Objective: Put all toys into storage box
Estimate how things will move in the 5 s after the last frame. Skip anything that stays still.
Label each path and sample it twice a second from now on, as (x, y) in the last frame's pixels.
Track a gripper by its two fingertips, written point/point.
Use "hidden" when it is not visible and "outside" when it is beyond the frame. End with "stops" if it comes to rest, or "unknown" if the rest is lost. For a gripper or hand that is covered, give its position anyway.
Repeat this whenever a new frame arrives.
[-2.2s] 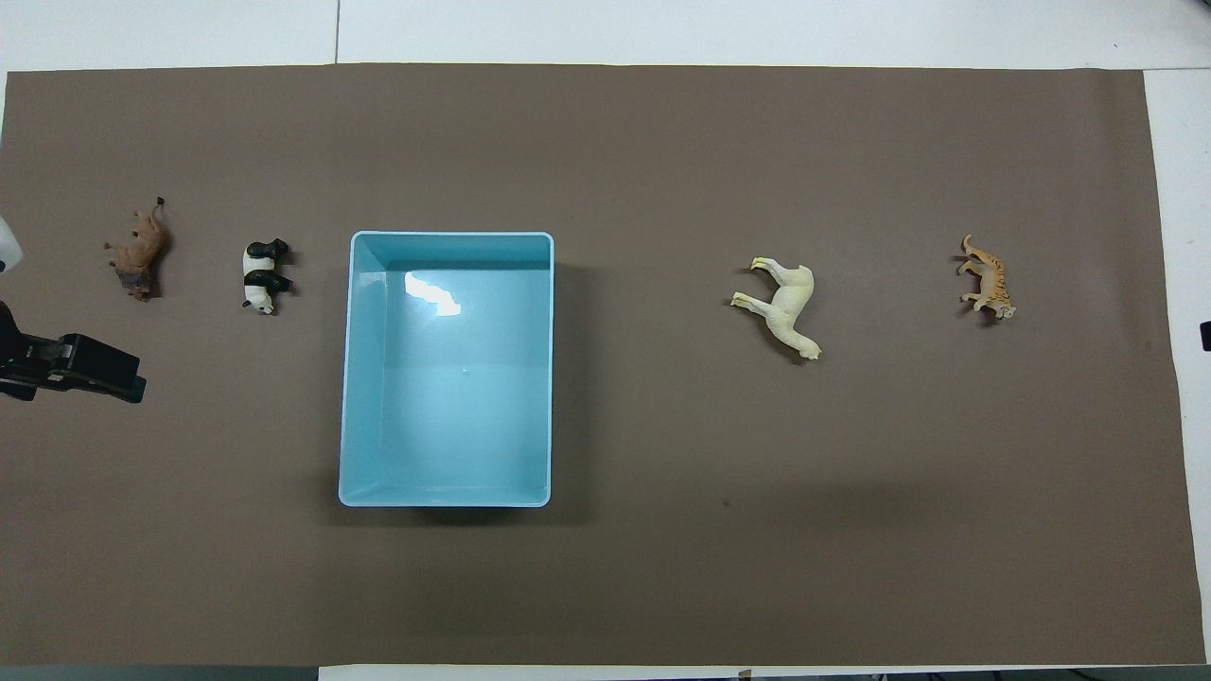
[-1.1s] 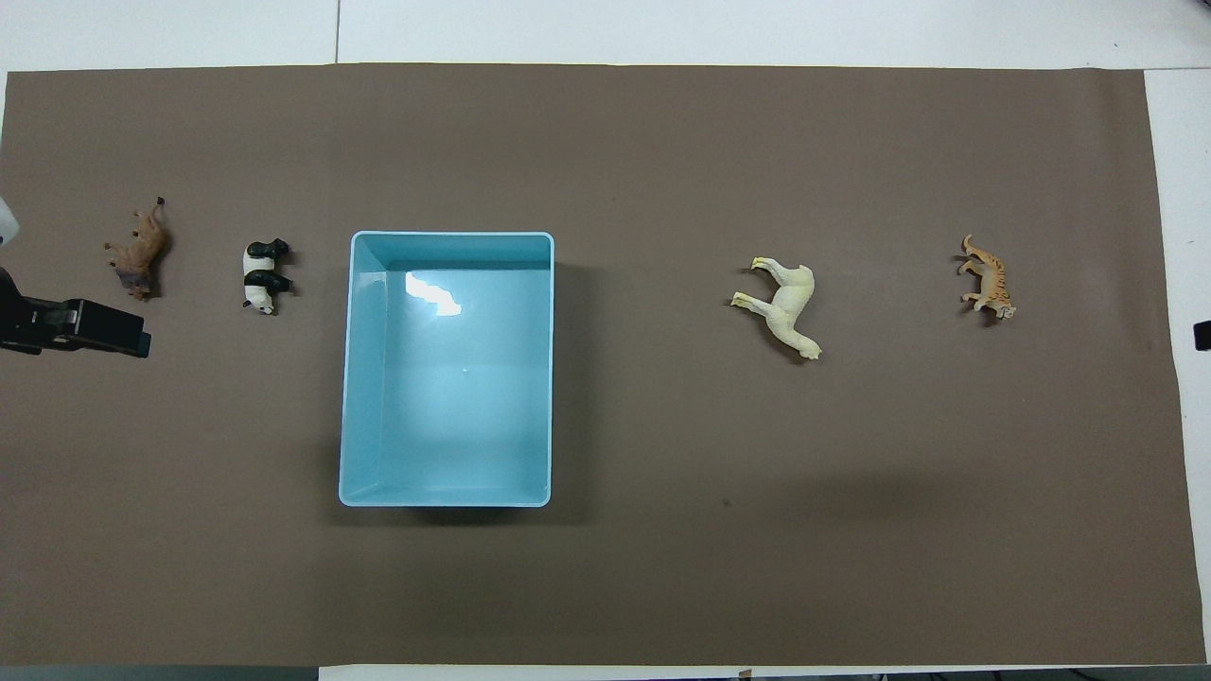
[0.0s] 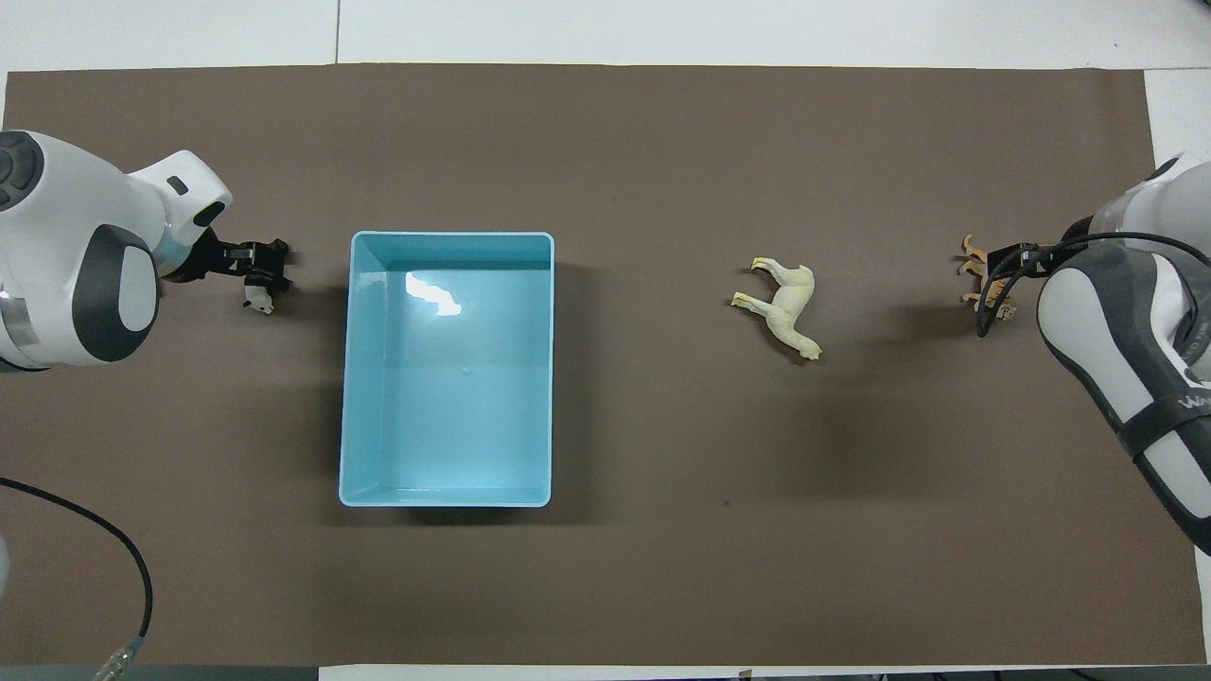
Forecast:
black and white toy panda: (265, 276) (265, 276) (265, 276) (257, 270) (269, 269) (425, 340) (509, 399) (509, 399) (509, 399) hidden hidden
orange toy tiger: (988, 280) (988, 280) (988, 280) (988, 280) (995, 280) (1019, 284) (859, 309) (677, 329) hidden hidden hidden
robot's left gripper: (271, 269)/(201, 267) (282, 265)/(214, 264) (289, 266)/(225, 269) (281, 267)/(244, 269) (257, 238)/(213, 244) (405, 301)/(325, 316) (192, 266)/(105, 259) (116, 264)/(38, 248) (136, 251)/(63, 237) (148, 246)/(78, 232) (155, 255)/(112, 246)
robot's right gripper: (1065, 271)/(992, 271) (1026, 272)/(960, 280) (1024, 275)/(958, 284) (1011, 279)/(961, 285) (999, 279)/(976, 281) (1035, 286)/(1009, 288) (938, 294)/(904, 290) (570, 377)/(538, 368) (479, 396)/(452, 389) (524, 386)/(448, 363) (729, 280)/(656, 246)

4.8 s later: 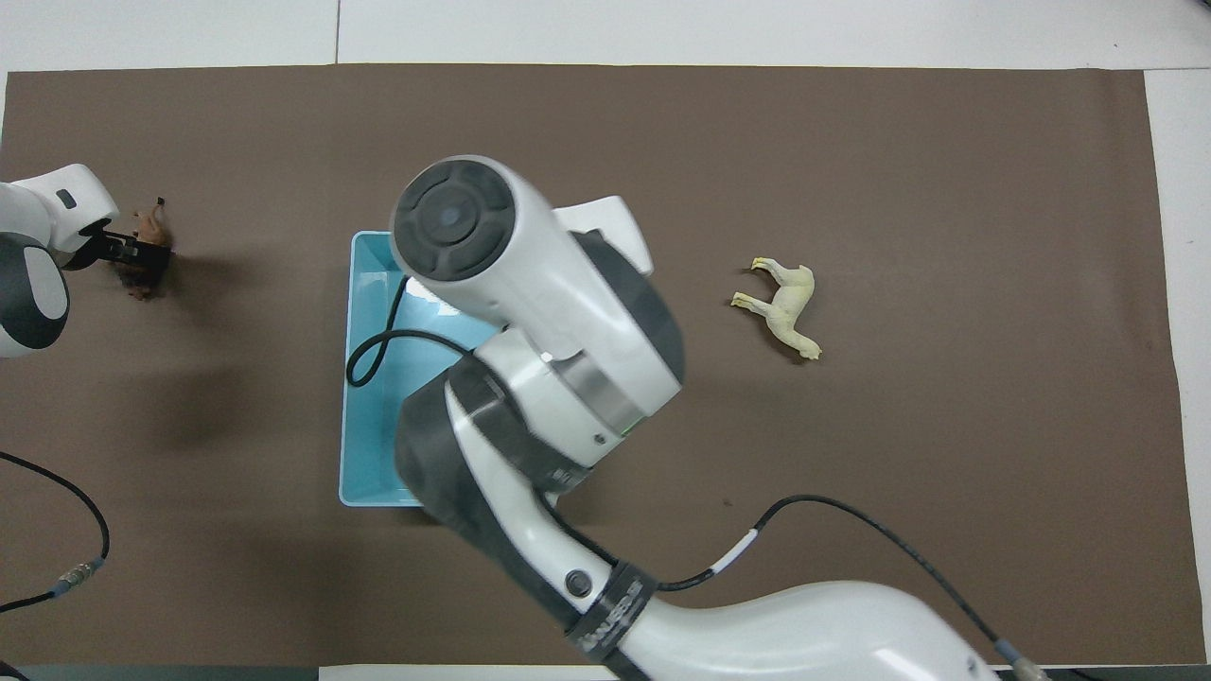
brown toy lion: (142, 253) (130, 250) (258, 258) (433, 359) (448, 369) (448, 369) hidden hidden (447, 378) stops
cream toy llama: (783, 306) (783, 306) (783, 306) (783, 306) (786, 308) (746, 277) (509, 299) (439, 304) stops
robot's left gripper: (155, 252)/(86, 238) (148, 253)/(122, 249) (257, 234)/(225, 237) (382, 283)/(297, 293) (179, 230)/(81, 243) (93, 325)/outside (93, 365)/outside (111, 345)/outside (123, 342)/(11, 346) (130, 324)/(19, 332) (133, 325)/(23, 333)
robot's right gripper: (615, 326)/(539, 294) (799, 275)/(731, 244) (850, 288)/(782, 267) (826, 298)/(760, 284) (821, 304)/(765, 293) (796, 277)/(764, 269) (498, 291)/(462, 275) (461, 333)/(412, 307) (609, 299)/(529, 254) (1045, 190)/(950, 189) outside/(1132, 288)

